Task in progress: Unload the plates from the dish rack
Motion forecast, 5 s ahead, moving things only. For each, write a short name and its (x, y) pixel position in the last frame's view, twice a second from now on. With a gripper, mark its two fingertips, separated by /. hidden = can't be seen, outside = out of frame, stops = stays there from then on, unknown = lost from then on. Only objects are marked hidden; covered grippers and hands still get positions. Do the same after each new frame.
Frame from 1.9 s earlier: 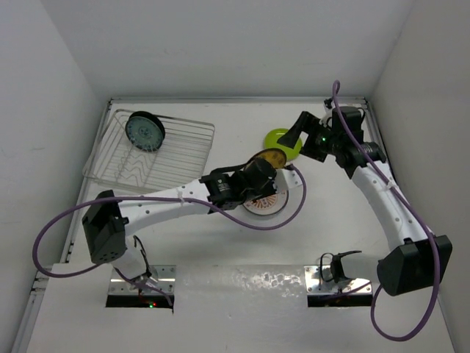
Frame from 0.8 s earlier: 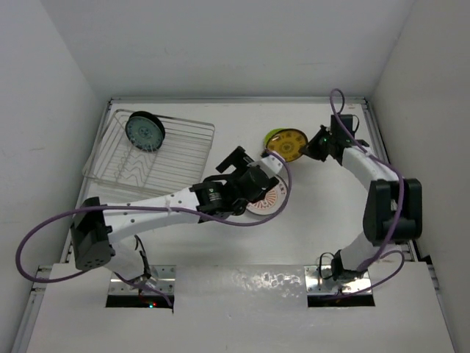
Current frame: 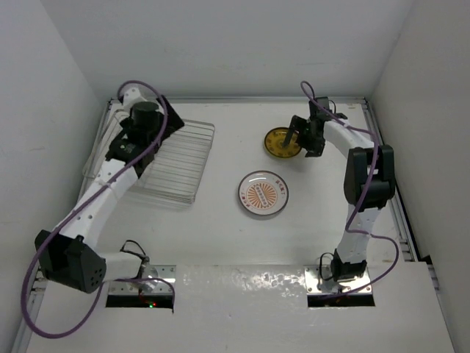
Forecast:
blue patterned plate: hidden (144, 134) (144, 134) (144, 134) (144, 134) (139, 128) hidden (270, 159) (273, 152) (285, 139) (289, 143)
robot's left gripper: (153, 131)/(177, 117) (132, 121)/(142, 103) (138, 116)/(143, 106) (141, 122)/(144, 116) (144, 120)/(145, 118) (139, 116)/(139, 115) (195, 86)/(196, 85) (273, 178)/(273, 179) (281, 172)/(282, 180) (242, 156)/(262, 179) (193, 146)/(224, 151)
robot's right gripper: (286, 146)/(307, 155) (289, 161)/(312, 168) (284, 171)/(306, 176) (282, 169)/(304, 174) (281, 169)/(303, 174) (281, 169)/(303, 174) (275, 147)/(293, 156) (291, 139)/(306, 154) (287, 161)/(287, 161) (298, 146)/(298, 146) (294, 145)/(298, 151)

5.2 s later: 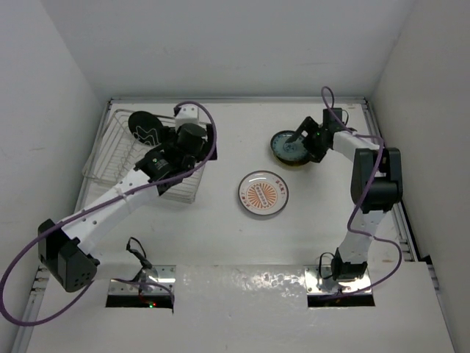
black plate: (147, 129) (147, 129) (147, 129) (147, 129) (149, 124) (145, 125) (155, 105) (236, 125) (271, 149) (284, 151) (289, 148)
robot's left gripper: (179, 145)/(209, 145) (162, 135)/(185, 121) (130, 123)/(143, 101) (140, 117)/(148, 102) (144, 111)/(145, 108) (132, 116)/(132, 115) (150, 89)/(150, 88) (250, 134)/(251, 135) (287, 169)/(287, 170) (282, 151)/(291, 178) (224, 170)/(250, 188)
robot's right gripper: (287, 142)/(303, 157) (290, 147)/(311, 157) (301, 163)/(324, 172) (290, 177)/(312, 184) (290, 177)/(312, 184) (290, 177)/(312, 183) (290, 168)/(312, 175) (304, 133)/(319, 148) (296, 145)/(306, 160) (299, 155)/(300, 155) (301, 144)/(301, 145)

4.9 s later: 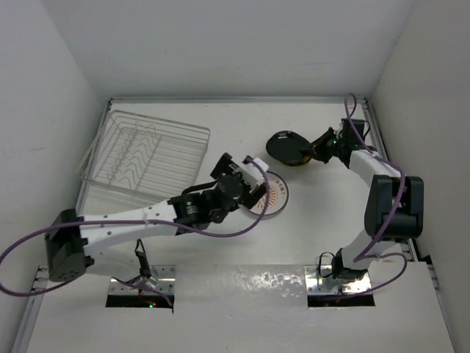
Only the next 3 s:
robot's left gripper: (233, 165)/(257, 185) (207, 179)/(235, 193) (200, 184)/(228, 197) (198, 186)/(226, 198) (184, 184)/(213, 186) (144, 158)/(171, 147) (120, 170)/(150, 159)
robot's right gripper: (301, 149)/(302, 150) (297, 140)/(305, 150) (297, 140)/(312, 154) (293, 143)/(312, 156) (296, 140)/(319, 148) (321, 156)/(351, 160) (337, 185)/(370, 186)

